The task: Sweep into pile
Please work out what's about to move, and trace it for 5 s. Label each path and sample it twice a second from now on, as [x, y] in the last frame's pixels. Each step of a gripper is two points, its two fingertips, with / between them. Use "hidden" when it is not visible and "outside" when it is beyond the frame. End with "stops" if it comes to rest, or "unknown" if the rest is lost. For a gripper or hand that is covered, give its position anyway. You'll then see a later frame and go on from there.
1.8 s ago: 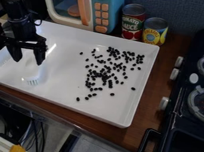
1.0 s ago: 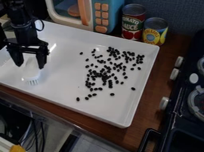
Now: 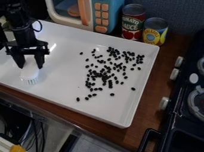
white scrub brush: [30, 70] [47, 69] [64, 67] [83, 65] [102, 63] [114, 61] [125, 59] [133, 54] [129, 48] [108, 61] [92, 72]
white plastic tray: [77, 69] [85, 69] [92, 69] [95, 68] stops
black beans: [110, 70] [117, 70] [124, 69] [128, 69] [129, 69] [132, 69] [134, 69] [136, 69] stops
black robot gripper: [21, 68]/[40, 69] [38, 67]/[57, 68] [55, 67]/[74, 67] [73, 65]/[92, 64] [93, 63]/[112, 61] [104, 62]/[124, 59] [115, 61]/[134, 58] [123, 56]/[143, 52] [118, 51]/[139, 46] [97, 65]/[119, 58] [81, 78]/[101, 69]

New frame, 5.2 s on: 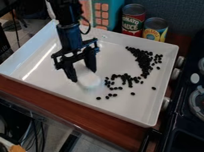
white scrub brush: [86, 76] [89, 89] [95, 91] [106, 88] [122, 76] [131, 68] [136, 64] [134, 58] [130, 50] [124, 82] [133, 80]
black beans: [136, 69] [136, 69] [136, 69] [138, 68] [142, 65] [144, 63] [146, 62] stops
black robot gripper: [75, 82]/[94, 72] [78, 94]/[96, 84] [85, 96]/[103, 87] [96, 92]/[113, 83] [113, 80]/[128, 70] [123, 72]/[136, 62] [128, 68]/[139, 57] [126, 62]/[138, 50] [120, 55]/[135, 40] [114, 88]/[130, 75] [123, 86]/[139, 74]

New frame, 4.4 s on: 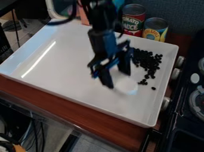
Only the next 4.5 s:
white scrub brush: [123, 82] [131, 81] [139, 79] [147, 75] [150, 62] [141, 58] [125, 50] [100, 51] [76, 53] [56, 54]
black beans: [146, 61] [146, 61] [145, 60] [145, 59] [146, 56] stops
black robot gripper: [112, 88]/[129, 75] [121, 86]/[137, 74] [131, 84]/[145, 73] [141, 80]/[153, 69] [146, 68]/[156, 56] [135, 64]/[146, 52] [117, 53]/[130, 42] [91, 51]/[106, 44] [65, 50]/[82, 47] [44, 49]/[63, 49]

